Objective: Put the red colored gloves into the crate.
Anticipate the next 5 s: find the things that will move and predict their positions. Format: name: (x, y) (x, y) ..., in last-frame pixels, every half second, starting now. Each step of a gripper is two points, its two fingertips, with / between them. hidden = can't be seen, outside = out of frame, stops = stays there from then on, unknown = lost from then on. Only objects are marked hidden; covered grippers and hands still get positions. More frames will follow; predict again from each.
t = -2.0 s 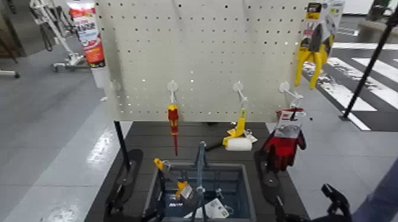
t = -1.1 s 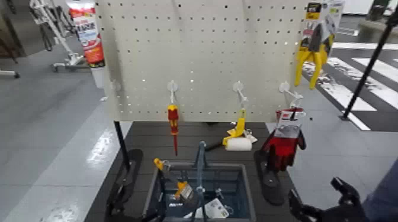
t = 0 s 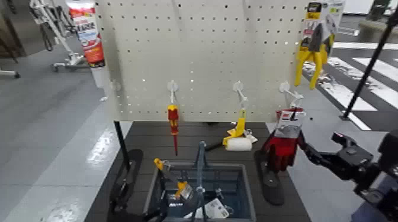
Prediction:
red work gloves: (285, 140) (285, 140) (285, 140) (285, 140) (284, 140) (282, 138) (282, 137) (284, 135) (288, 132) (290, 131) (286, 138)
robot's left gripper: (128, 188)/(165, 196) (131, 187)/(168, 196) (132, 187)/(169, 196) (134, 186)/(171, 195) stops
robot's right gripper: (306, 150)/(334, 138) (304, 140)/(328, 127) (294, 134)/(315, 120) (285, 131)/(305, 117) (278, 132)/(296, 117) (274, 128)/(287, 116) (274, 121)/(278, 118) (276, 119)/(277, 118) (279, 116)/(280, 115) (285, 112)/(286, 111) (282, 117)/(283, 115)

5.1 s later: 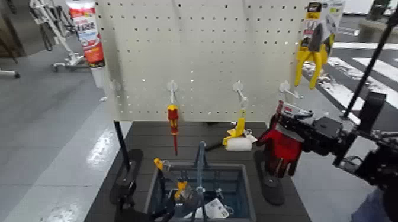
red work gloves: (285, 140) (264, 154) (239, 167) (229, 178) (225, 184) (223, 191) (219, 198) (215, 202) stops
robot's right gripper: (280, 118)/(281, 117) (261, 131)/(262, 130) (236, 144)/(237, 143) (224, 156)/(225, 155) (219, 166)/(220, 165) (218, 174)/(219, 173) (216, 183)/(221, 176) (217, 191)/(230, 173) (223, 187)/(239, 167) (249, 178)/(279, 162) (267, 196)/(306, 180)

